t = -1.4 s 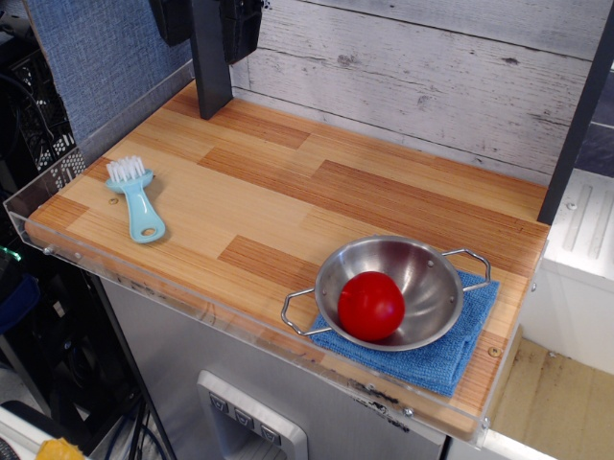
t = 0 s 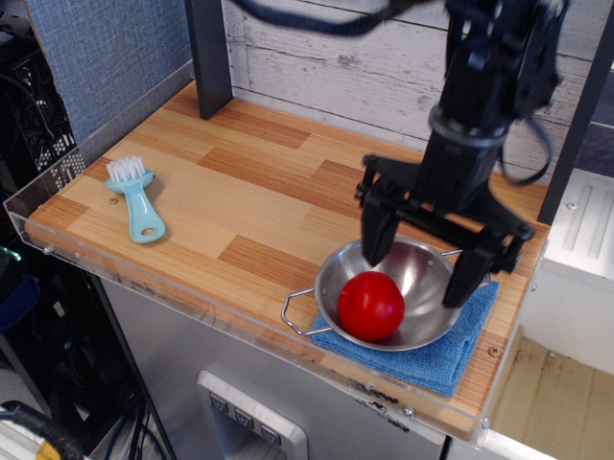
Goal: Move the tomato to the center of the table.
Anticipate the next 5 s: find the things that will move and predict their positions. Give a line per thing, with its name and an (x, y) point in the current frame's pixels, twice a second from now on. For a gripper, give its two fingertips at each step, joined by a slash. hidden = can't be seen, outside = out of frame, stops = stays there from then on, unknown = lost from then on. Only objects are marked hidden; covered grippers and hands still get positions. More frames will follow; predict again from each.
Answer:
red tomato: (371, 306) (379, 310) (371, 303) (364, 283) (297, 210) (216, 126) (201, 105) (219, 133) (223, 136) (230, 137) (265, 154)
black robot gripper: (372, 263)/(452, 305) (352, 282)/(427, 326) (338, 285)/(406, 327) (330, 268)/(396, 308) (266, 201)/(328, 229) (188, 124)/(244, 137) (176, 105)/(229, 115) (192, 133)/(245, 143) (188, 131)/(243, 141) (180, 120)/(236, 129) (173, 97)/(229, 106)

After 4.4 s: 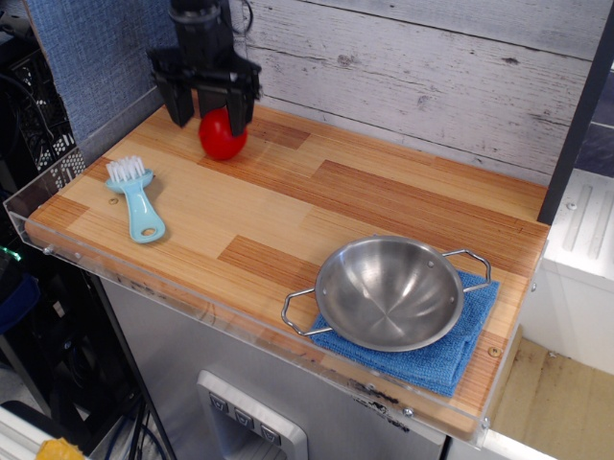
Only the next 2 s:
red tomato: (223, 133) (258, 151) (294, 168) (308, 170) (307, 161)
black robot gripper: (181, 125)/(237, 134) (174, 101)/(231, 111) (167, 78)/(224, 87) (159, 68)/(216, 77) (150, 65)/(206, 77)

